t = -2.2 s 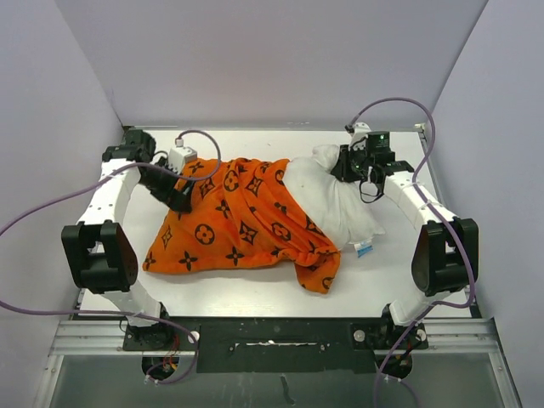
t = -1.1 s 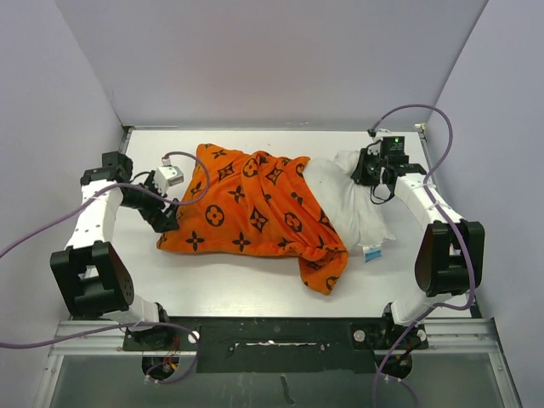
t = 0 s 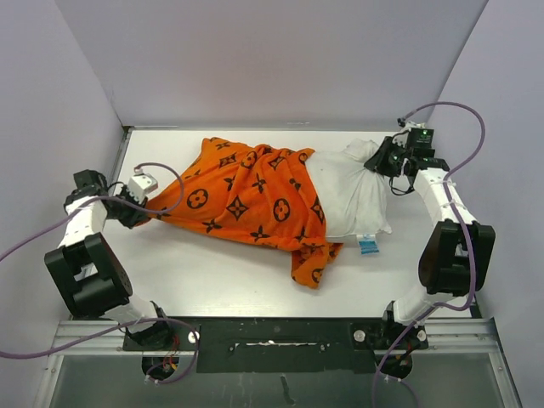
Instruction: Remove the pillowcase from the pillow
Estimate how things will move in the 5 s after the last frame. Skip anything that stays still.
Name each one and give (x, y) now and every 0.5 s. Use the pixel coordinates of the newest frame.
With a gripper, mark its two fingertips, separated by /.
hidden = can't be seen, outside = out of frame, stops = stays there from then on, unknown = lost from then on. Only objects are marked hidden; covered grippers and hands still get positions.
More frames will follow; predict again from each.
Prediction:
orange patterned pillowcase: (246, 200) (231, 200) (264, 208) (239, 219) (232, 220) (231, 219) (233, 216) (246, 213) (251, 211) (253, 212) (247, 209)
white pillow: (291, 196) (292, 193) (302, 193) (282, 201) (275, 202) (275, 201) (284, 198) (310, 196) (315, 200) (314, 203) (307, 205)
robot's left gripper: (146, 216)/(147, 217) (116, 213)/(116, 214) (135, 196)/(151, 217) (157, 162)/(171, 182) (172, 168)/(181, 188) (184, 180)/(184, 181) (160, 184)/(160, 185) (129, 200)/(129, 200) (164, 188)/(175, 209) (203, 236)/(209, 258) (199, 242)/(199, 243)
robot's right gripper: (367, 165)/(370, 167) (371, 161)/(374, 163) (356, 141)/(359, 141) (330, 149)/(332, 147) (324, 152)/(325, 149) (322, 147)/(323, 145) (346, 147)/(348, 146) (390, 145)/(393, 146) (384, 154)/(387, 155) (380, 164)/(384, 165) (376, 179)/(380, 180)

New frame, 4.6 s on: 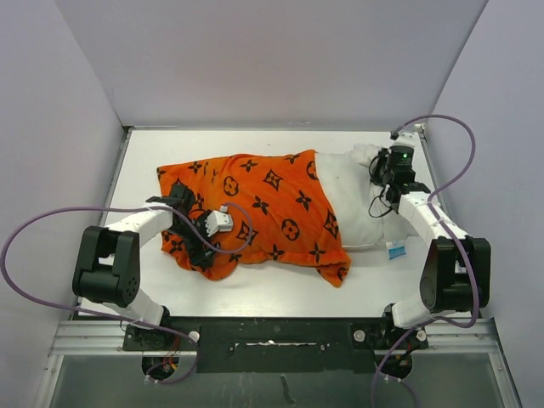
orange patterned pillowcase: (253, 212) (243, 208) (227, 203) (220, 208) (221, 210) (212, 213) (212, 222) (206, 226) (235, 208) (249, 194) (218, 198)
white pillow: (314, 204) (306, 204) (300, 199) (294, 197) (286, 196) (278, 196) (275, 199) (274, 199) (307, 187) (322, 180) (290, 182)
robot's left gripper: (207, 243)/(212, 265) (189, 231)/(190, 233) (144, 224)/(145, 225) (135, 217)/(148, 236) (159, 166)/(172, 187) (176, 170)/(186, 187) (183, 195)/(185, 205) (165, 206)/(166, 207) (127, 193)/(127, 194) (140, 176)/(154, 195) (167, 159)/(178, 178)
robot's right gripper: (374, 171)/(378, 172) (383, 178)/(386, 180) (391, 172)/(394, 174) (369, 154)/(372, 155) (347, 146)/(351, 146) (327, 154)/(329, 152) (314, 143)/(316, 142) (325, 146)/(327, 145) (375, 130)/(378, 131) (391, 126)/(395, 127) (331, 127)/(333, 124)

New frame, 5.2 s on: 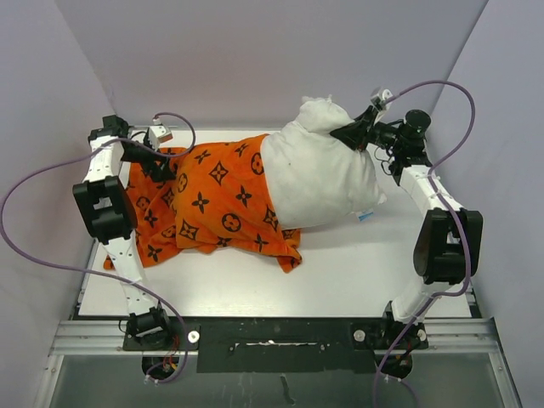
orange patterned pillowcase: (207, 201) (207, 201) (213, 208) (216, 214) (217, 218) (233, 219) (244, 217) (241, 214) (231, 198) (209, 187) (200, 192)
white pillow: (278, 183) (276, 184) (285, 185) (298, 187) (319, 192) (337, 197) (336, 197) (333, 197) (329, 186) (334, 182) (359, 199)
robot's left gripper: (165, 160)/(176, 178) (166, 168)/(179, 182) (169, 199)/(170, 199) (131, 203)/(132, 203) (121, 211)/(122, 211) (129, 197)/(144, 208) (196, 230)/(199, 256) (218, 244)/(221, 269) (188, 230)/(188, 231) (115, 175)/(116, 176) (106, 164)/(107, 165)
robot's right gripper: (330, 132)/(332, 130) (323, 138)/(324, 135) (331, 134)/(333, 132) (363, 125)/(366, 125) (400, 144)/(403, 145) (433, 160)/(437, 163) (422, 154)/(426, 156) (414, 169)/(418, 171) (414, 146)/(418, 148) (420, 136)/(423, 138) (467, 160)/(470, 163)

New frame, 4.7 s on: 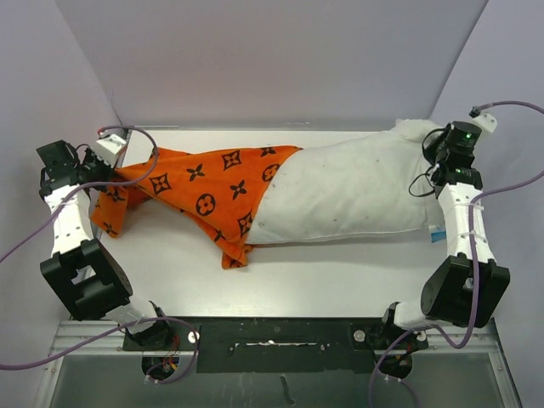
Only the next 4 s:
orange patterned pillowcase: (200, 190) (200, 195) (144, 187) (167, 163) (196, 174) (217, 191) stops
white pillow: (342, 189) (373, 208) (374, 205) (331, 196) (334, 195) (348, 197) stops
robot's left gripper: (113, 172)/(114, 172) (108, 158)/(109, 159) (51, 116)/(53, 116) (154, 78)/(156, 78) (166, 104)/(194, 122) (153, 132)/(179, 149) (145, 172)/(173, 178) (163, 214)/(188, 214) (168, 211)/(194, 213)
robot's right gripper: (435, 143)/(439, 146) (471, 164)/(475, 168) (479, 169)/(482, 172) (414, 167)/(418, 169) (425, 166)/(447, 179) (436, 161)/(466, 180) (380, 176)/(412, 182) (386, 190)/(416, 201) (375, 189)/(406, 195)

